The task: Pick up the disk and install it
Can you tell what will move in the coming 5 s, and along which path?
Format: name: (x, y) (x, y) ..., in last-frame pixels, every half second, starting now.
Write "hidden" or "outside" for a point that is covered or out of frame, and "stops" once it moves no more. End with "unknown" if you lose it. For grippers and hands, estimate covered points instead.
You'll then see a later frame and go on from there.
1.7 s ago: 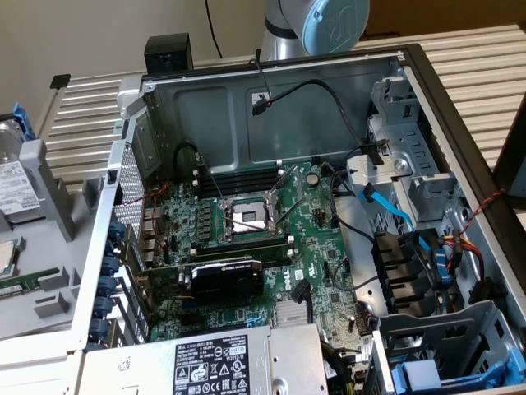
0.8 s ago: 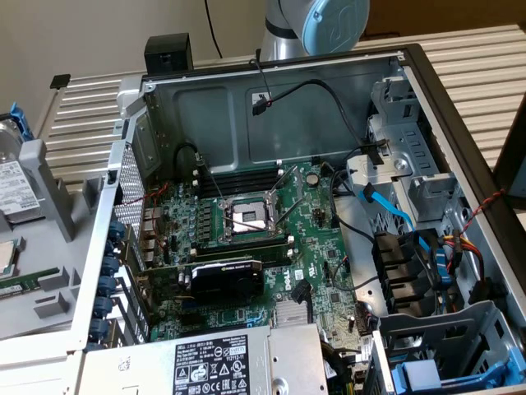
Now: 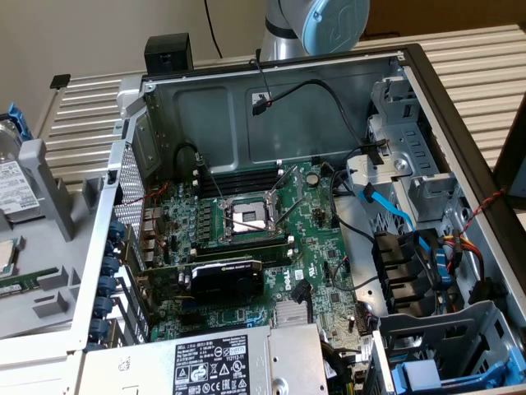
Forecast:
hard disk in blue caddy: (9, 166) (8, 165) (8, 165) (7, 162) (6, 159) (5, 156) (4, 153) (3, 149) (2, 146) (1, 144) (0, 142)

